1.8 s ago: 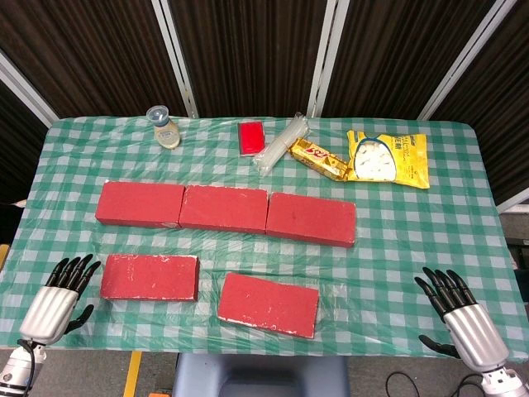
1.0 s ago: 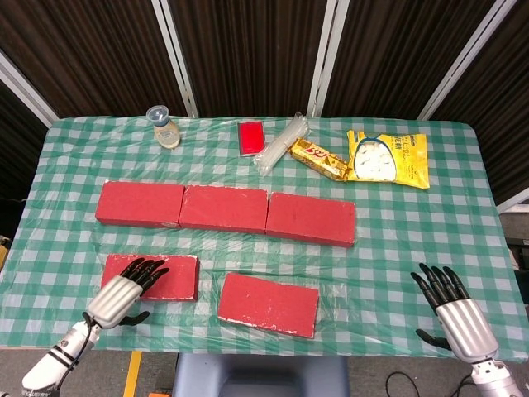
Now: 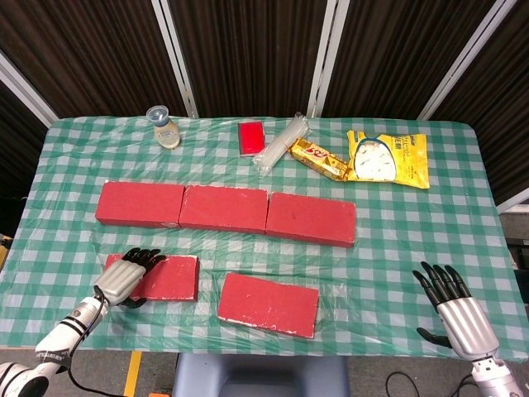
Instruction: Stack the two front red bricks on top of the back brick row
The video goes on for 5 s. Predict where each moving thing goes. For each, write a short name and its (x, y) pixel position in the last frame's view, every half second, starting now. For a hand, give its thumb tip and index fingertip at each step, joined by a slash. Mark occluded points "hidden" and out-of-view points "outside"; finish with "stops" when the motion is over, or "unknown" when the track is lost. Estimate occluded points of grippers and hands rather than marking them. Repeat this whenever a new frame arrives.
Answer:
red brick: (150, 277) (150, 277) (150, 276) (150, 276) (154, 270) (176, 234) (189, 209) (191, 200) (187, 198) stops
left robot hand: (145, 299)/(165, 256) (142, 299)/(162, 255) (140, 298)/(159, 254) (140, 297)/(158, 252) (142, 292)/(160, 245) (163, 255)/(181, 209) (179, 229)/(195, 184) (182, 220)/(197, 176) (178, 219)/(193, 175) stops
right robot hand: (417, 328)/(413, 270) (417, 329)/(412, 271) (416, 330)/(411, 272) (416, 330)/(411, 272) (417, 330)/(412, 272) (422, 323)/(421, 265) (427, 319)/(428, 261) stops

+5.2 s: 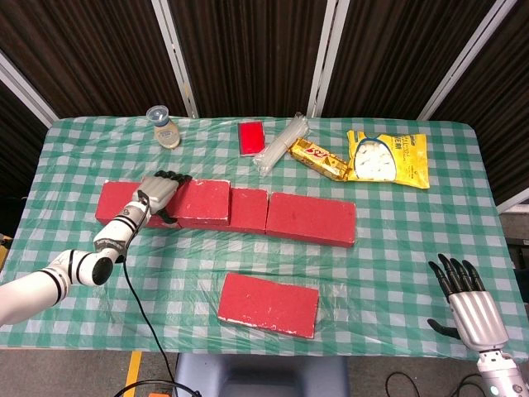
red brick: (269, 305) (269, 305) (269, 305) (269, 305) (269, 305) (269, 305) (269, 305) (269, 303) (268, 292) (268, 248) (272, 205)
left robot hand: (176, 220)/(192, 178) (174, 219)/(191, 177) (174, 220)/(191, 180) (169, 233)/(188, 192) (127, 272)/(145, 229) (97, 287)/(108, 242) (89, 290)/(97, 244) (88, 290)/(95, 244) (87, 291)/(94, 245) (83, 285)/(87, 240) (80, 278)/(81, 232)
right robot hand: (427, 320)/(429, 262) (427, 320)/(429, 262) (427, 320)/(429, 262) (414, 324)/(413, 266) (361, 339)/(355, 278) (300, 343)/(290, 284) (279, 338)/(271, 281) (278, 332)/(273, 279) (280, 321)/(276, 267) (285, 278)/(278, 222) (289, 233)/(281, 179)

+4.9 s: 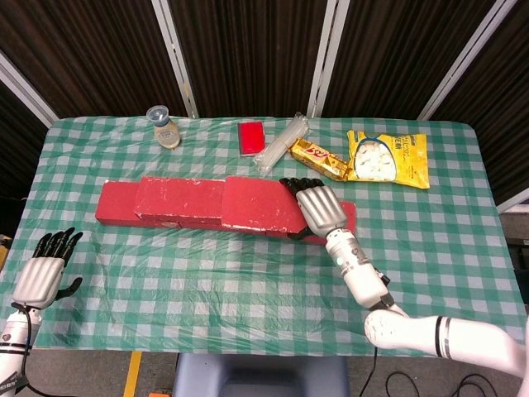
red brick: (270, 206) (280, 199) (277, 200) (273, 203) (271, 205) (271, 207) (270, 208) stops
right robot hand: (288, 236)/(280, 180) (296, 222)/(286, 173) (292, 223)/(283, 175) (286, 226)/(278, 178) (283, 229)/(276, 181) (282, 230)/(275, 180) (283, 231)/(275, 181) (284, 232)/(276, 182) (331, 228)/(322, 175) (337, 244)/(327, 201) (326, 250)/(316, 208)

